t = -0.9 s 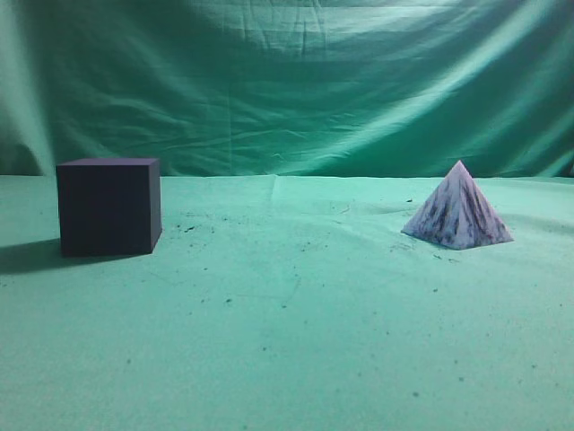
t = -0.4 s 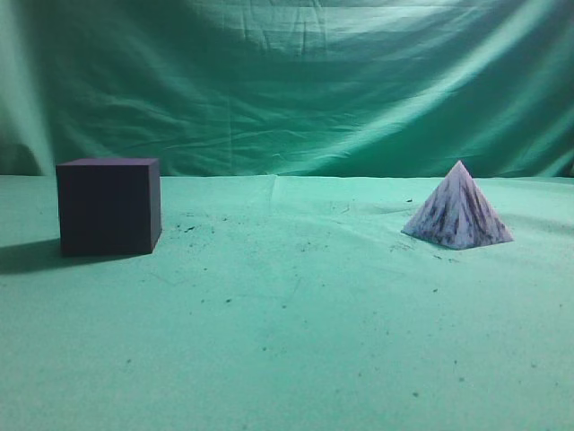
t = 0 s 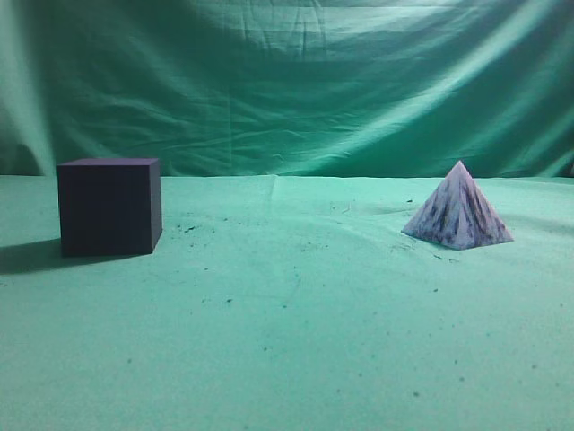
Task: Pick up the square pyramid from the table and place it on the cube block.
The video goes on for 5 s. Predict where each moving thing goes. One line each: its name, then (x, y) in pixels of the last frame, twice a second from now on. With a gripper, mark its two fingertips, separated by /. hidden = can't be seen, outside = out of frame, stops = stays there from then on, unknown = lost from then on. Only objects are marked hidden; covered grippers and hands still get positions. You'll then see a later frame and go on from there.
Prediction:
marbled square pyramid: (458, 214) (458, 214) (458, 214) (458, 214) (458, 214) (457, 214) (450, 213) (454, 195) (386, 35) (262, 50) (131, 106)
black robot gripper: outside outside outside outside (484, 104)/(533, 105) (416, 188)/(511, 179) (418, 237)/(494, 222) (431, 224)/(496, 208) (360, 51)/(426, 47) (235, 68)/(304, 66) (104, 129)/(177, 124)

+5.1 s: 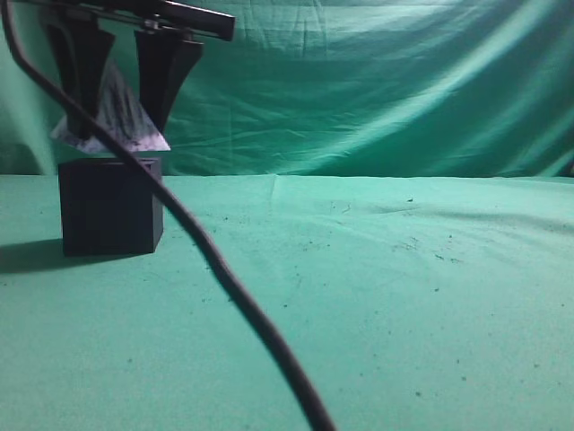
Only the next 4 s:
marbled square pyramid: (110, 115) (127, 129) stops
black robot gripper: (82, 138)/(156, 134) (44, 83)/(172, 92) outside outside outside outside outside outside outside

